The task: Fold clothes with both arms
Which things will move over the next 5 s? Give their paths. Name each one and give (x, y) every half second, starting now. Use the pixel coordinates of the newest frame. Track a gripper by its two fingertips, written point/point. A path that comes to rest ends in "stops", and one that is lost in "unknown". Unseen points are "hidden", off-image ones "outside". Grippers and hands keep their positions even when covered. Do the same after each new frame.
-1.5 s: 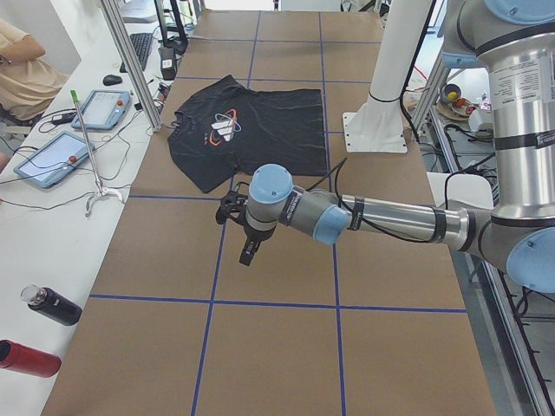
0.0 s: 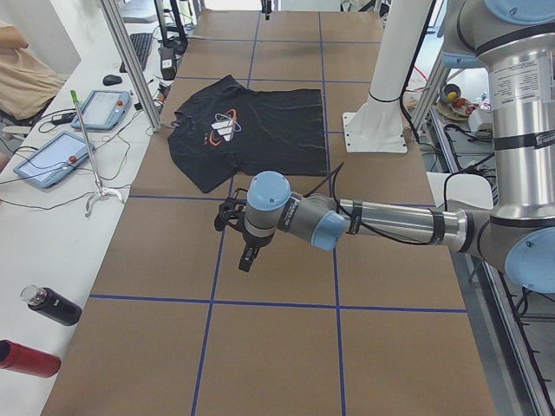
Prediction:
robot's left gripper: (246, 265)/(258, 238) (243, 262)/(256, 236) (241, 259)/(255, 234) (241, 258)/(255, 233) (240, 258)/(255, 233) (240, 258)/(255, 232) (241, 258)/(255, 232) (240, 256)/(254, 231) (235, 247)/(249, 222) (232, 245)/(247, 219) (216, 219)/(229, 194)
robot's right gripper: (266, 21)/(263, 15) (239, 44)/(237, 38) (224, 71)/(227, 64) (224, 79)/(227, 73) (226, 79)/(230, 73) (228, 78)/(230, 75) (229, 77)/(231, 75) (228, 76)/(228, 76) (220, 83)/(220, 83) (213, 93)/(213, 93) (214, 101)/(214, 101)

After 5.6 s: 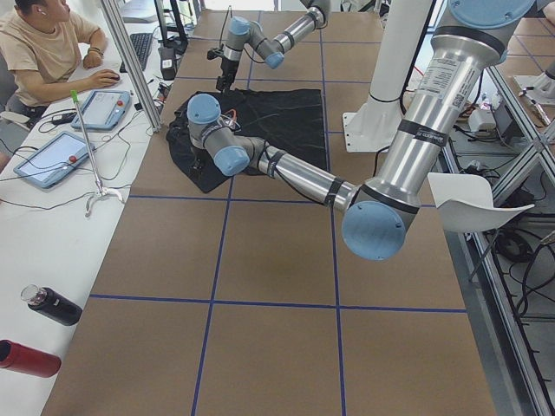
robot's left gripper: (199, 176)/(210, 155) (189, 181)/(199, 162) (192, 188)/(197, 176) (200, 191)/(202, 182) (204, 195)/(205, 186) (207, 194)/(208, 187) (207, 189)/(207, 188) (208, 159)/(208, 159) (207, 142)/(207, 142) (213, 135)/(213, 135) (216, 135)/(216, 132)
robot's right gripper: (220, 98)/(225, 94) (240, 78)/(246, 74) (247, 72)/(253, 68) (247, 72)/(254, 68) (248, 73)/(254, 69) (248, 74)/(255, 70) (249, 75)/(255, 70) (250, 75)/(256, 70) (250, 77)/(256, 72) stops

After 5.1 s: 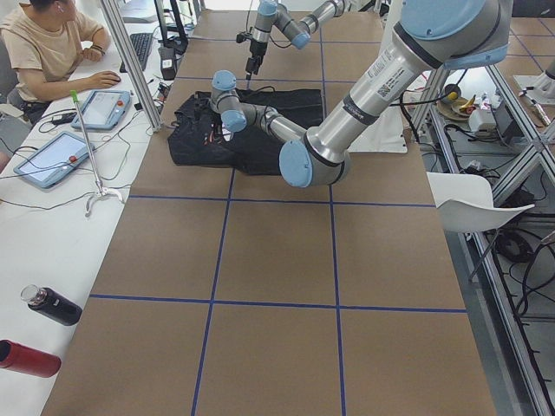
robot's left gripper: (216, 136)/(216, 131) (227, 136)/(226, 118) (246, 134)/(247, 115) (253, 135)/(253, 115) (253, 138)/(252, 118) (253, 140)/(252, 120) (254, 140)/(252, 121) (254, 141)/(252, 121) (254, 142)/(253, 123) (254, 142)/(252, 123) (259, 142)/(257, 122)
robot's right gripper: (249, 80)/(255, 75) (249, 80)/(256, 75) (260, 83)/(269, 79) (287, 85)/(297, 80) (302, 89)/(311, 84) (314, 91)/(321, 85) (317, 91)/(324, 85) (317, 92)/(325, 85) (318, 93)/(325, 87) (318, 92)/(323, 88) (321, 89)/(321, 89)

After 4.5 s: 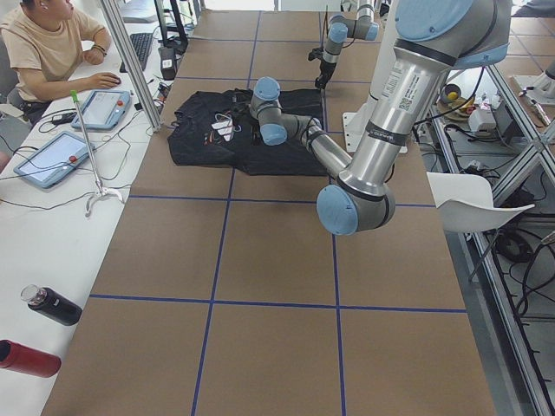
robot's left gripper: (254, 142)/(252, 123) (259, 142)/(257, 122) (282, 145)/(277, 127) (300, 166)/(295, 149) (313, 170)/(308, 158) (321, 171)/(316, 162) (326, 177)/(320, 169) (328, 178)/(321, 169) (330, 177)/(325, 170) stops

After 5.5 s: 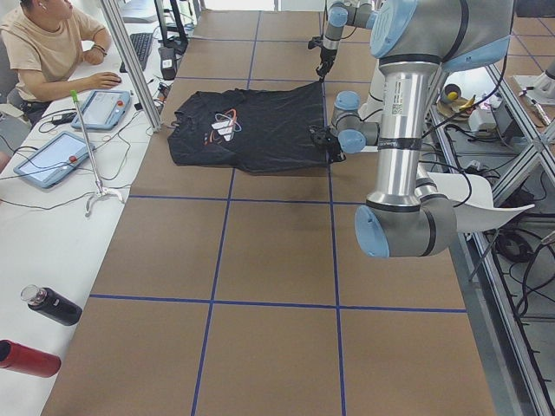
black printed T-shirt: (250, 128) (256, 127) (261, 126) (259, 126) (248, 127) (241, 128) (238, 128) (236, 128) (234, 129) stops
robot's left gripper: (330, 163)/(330, 163) (337, 150)/(337, 150) (346, 144)/(346, 143) (333, 131)/(333, 131) (293, 129)/(293, 129) (258, 139)/(258, 139) (236, 143)/(236, 142) (217, 150)/(217, 150) (208, 158)/(208, 158) (203, 164)/(203, 164) (200, 168)/(200, 167)
robot's right gripper: (321, 82)/(321, 82) (326, 74)/(326, 74) (335, 69)/(335, 69) (324, 62)/(324, 62) (296, 57)/(297, 57) (271, 54)/(271, 54) (253, 56)/(253, 56) (236, 66)/(236, 66) (227, 73)/(227, 73) (223, 78)/(223, 78) (223, 81)/(223, 81)

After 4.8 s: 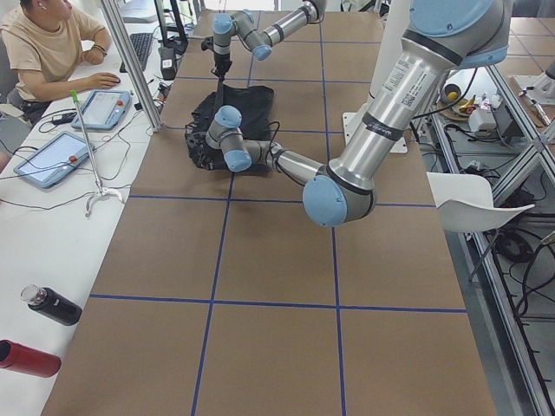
black printed T-shirt: (232, 130) (232, 130) (232, 131) (232, 131) (232, 131) (232, 131) (232, 131) (232, 131) (232, 131) (240, 126) (249, 119)
robot's right gripper: (223, 80)/(223, 80) (223, 81)/(223, 81) (221, 82)/(222, 82) (224, 83)/(231, 79) (252, 84)/(260, 80) (264, 90)/(270, 85) (268, 94)/(273, 90) (268, 94)/(272, 91) (269, 91)/(269, 91) (277, 82)/(277, 82) (300, 80)/(300, 80)

